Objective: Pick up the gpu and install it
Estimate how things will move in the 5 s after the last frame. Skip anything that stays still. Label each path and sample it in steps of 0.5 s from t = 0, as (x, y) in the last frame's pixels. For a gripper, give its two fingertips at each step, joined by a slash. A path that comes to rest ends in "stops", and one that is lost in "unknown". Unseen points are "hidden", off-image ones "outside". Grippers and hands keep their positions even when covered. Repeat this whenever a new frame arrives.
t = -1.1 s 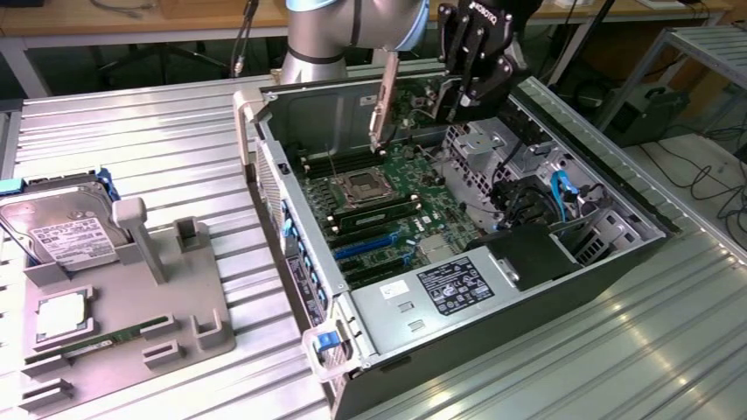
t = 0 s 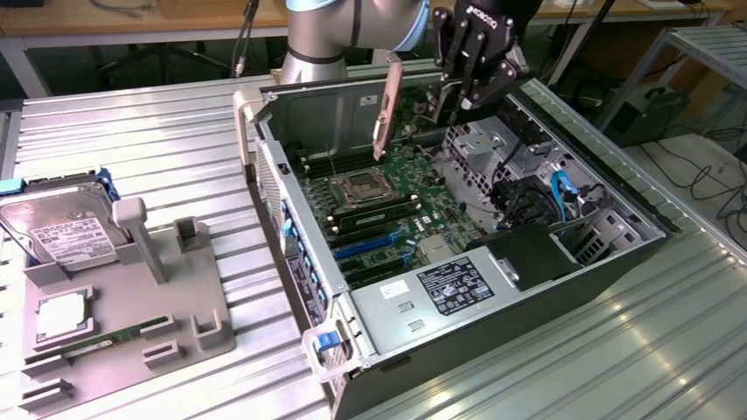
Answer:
graphics card with metal bracket: (435, 106) (435, 108) (435, 109) (434, 111) (434, 112) (433, 115) (431, 117) (428, 121) (424, 125) (422, 130) (421, 133)
gripper: (447, 111)/(456, 120) (446, 112)/(455, 121) (445, 113)/(455, 122) (445, 114)/(454, 124) (444, 116)/(453, 125) (443, 118)/(452, 128) (442, 120)/(451, 129) (438, 124)/(447, 133) (435, 128)/(444, 137) (433, 131)/(442, 141) (431, 137)/(439, 147)

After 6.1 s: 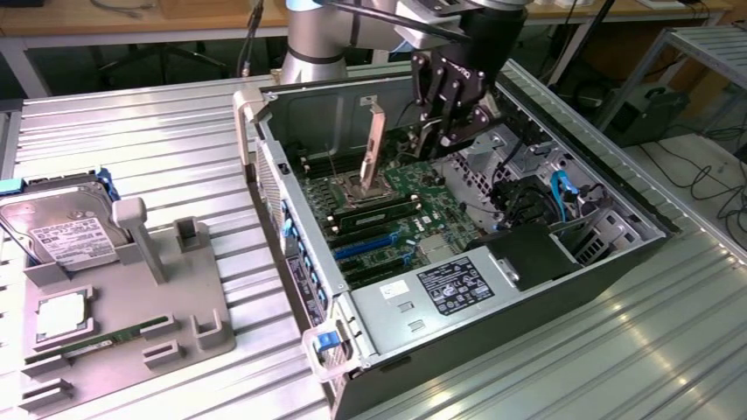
graphics card with metal bracket: (418, 141) (416, 144) (415, 146) (413, 150) (411, 153) (409, 155) (408, 158) (407, 160) (406, 162) (404, 165) (401, 168)
gripper: (428, 144)/(437, 154) (427, 147)/(435, 156) (425, 150)/(433, 159) (422, 155)/(430, 164) (420, 159)/(428, 168) (419, 160)/(427, 170) (419, 162)/(426, 171) (417, 164)/(425, 173) (416, 166)/(424, 176) (415, 170)/(422, 179) (413, 174)/(420, 183)

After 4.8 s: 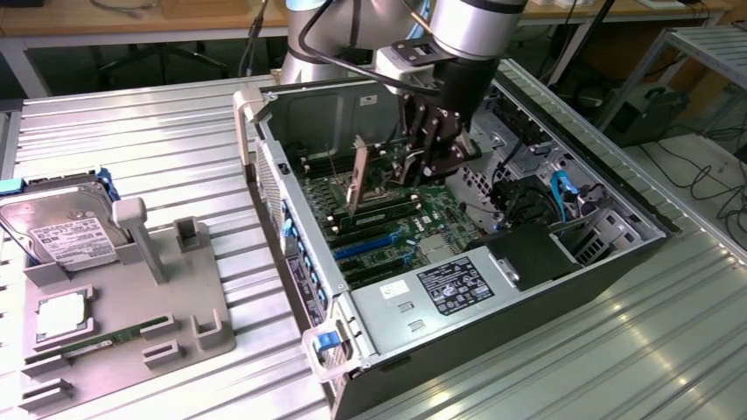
graphics card with metal bracket: (403, 167) (399, 169) (392, 175) (386, 180) (383, 183) (381, 187) (379, 190) (377, 194) (375, 199) (374, 204) (372, 208)
gripper: (413, 172)/(421, 181) (410, 174)/(417, 183) (407, 179)/(413, 188) (398, 185)/(404, 194) (396, 188)/(402, 197) (393, 191)/(399, 201) (392, 195)/(398, 204) (390, 198)/(396, 208) (388, 204)/(393, 214) (387, 208)/(392, 218) (387, 213)/(393, 223)

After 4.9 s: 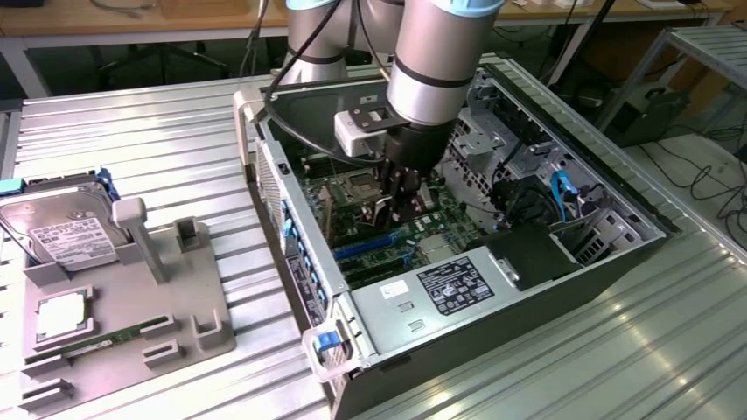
graphics card with metal bracket: (372, 208) (370, 211) (368, 215) (365, 218) (362, 222) stops
gripper: (386, 211)/(392, 221) (386, 216)/(391, 226) (382, 220)/(388, 230) (379, 223)/(384, 233) (375, 227)/(380, 236) (373, 229)/(378, 239) stops

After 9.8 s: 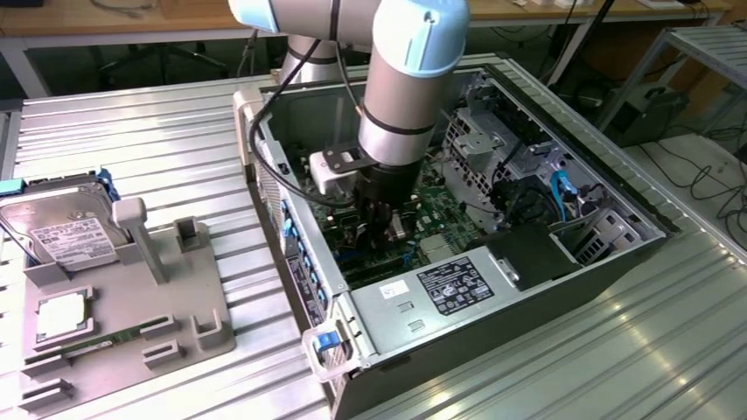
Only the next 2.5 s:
gripper: (365, 236)/(373, 250) (368, 227)/(376, 241) (371, 217)/(379, 231) (373, 210)/(381, 224) (375, 215)/(378, 220) (377, 217)/(377, 218)

